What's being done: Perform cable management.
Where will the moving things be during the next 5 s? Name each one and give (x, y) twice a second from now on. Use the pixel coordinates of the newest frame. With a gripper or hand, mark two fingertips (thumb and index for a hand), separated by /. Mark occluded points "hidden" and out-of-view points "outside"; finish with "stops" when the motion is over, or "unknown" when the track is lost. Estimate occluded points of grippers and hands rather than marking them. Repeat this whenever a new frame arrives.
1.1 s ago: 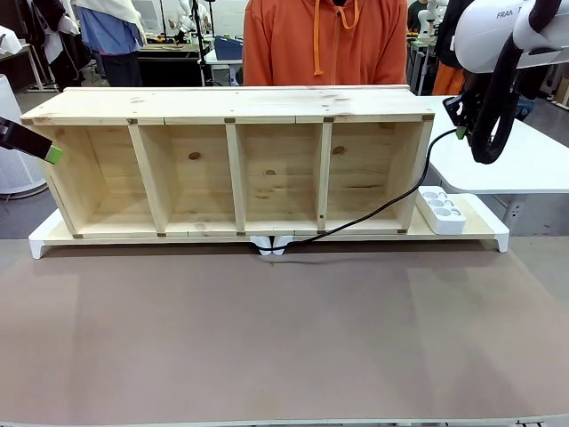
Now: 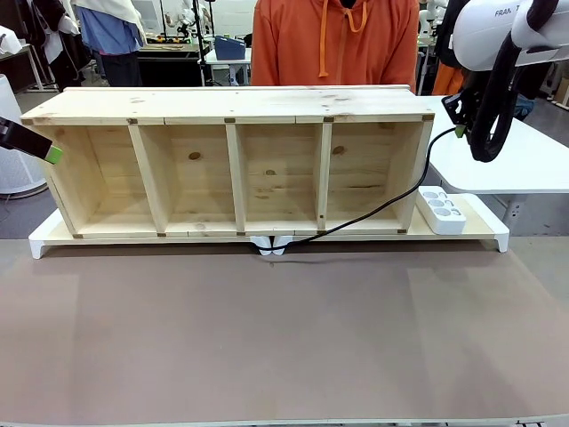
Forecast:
black power cable with plug: (392, 202) (392, 202) (392, 202) (392, 202) (393, 201) (392, 200) (392, 205) (392, 210) (397, 211) (406, 239) (412, 275)
human hand: outside outside (462, 132)/(458, 147) (464, 132)/(456, 145) (466, 132)/(455, 144) (469, 144)/(459, 156) (473, 142)/(464, 153) (482, 137)/(476, 148) (516, 145)/(513, 157) (548, 165)/(550, 176) (552, 141)/(554, 155)
robot's right gripper: (466, 135)/(460, 135) (466, 135)/(460, 135) (466, 135)/(460, 135) (466, 135)/(460, 135) (475, 133)/(453, 136) (486, 129)/(445, 134) stops

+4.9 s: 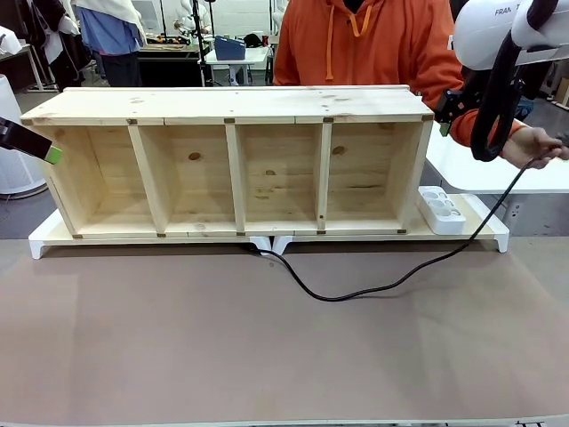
black power cable with plug: (414, 270) (405, 291) (423, 321) stops
human hand: (562, 143)/(565, 157) (511, 130)/(508, 146) (450, 141)/(464, 156) (434, 186)/(442, 189) (431, 191)/(439, 193) (430, 193)/(438, 195) (429, 194)/(437, 195) (428, 194)/(436, 196) (431, 193)/(441, 195) (432, 194)/(442, 198) (434, 183)/(443, 189)

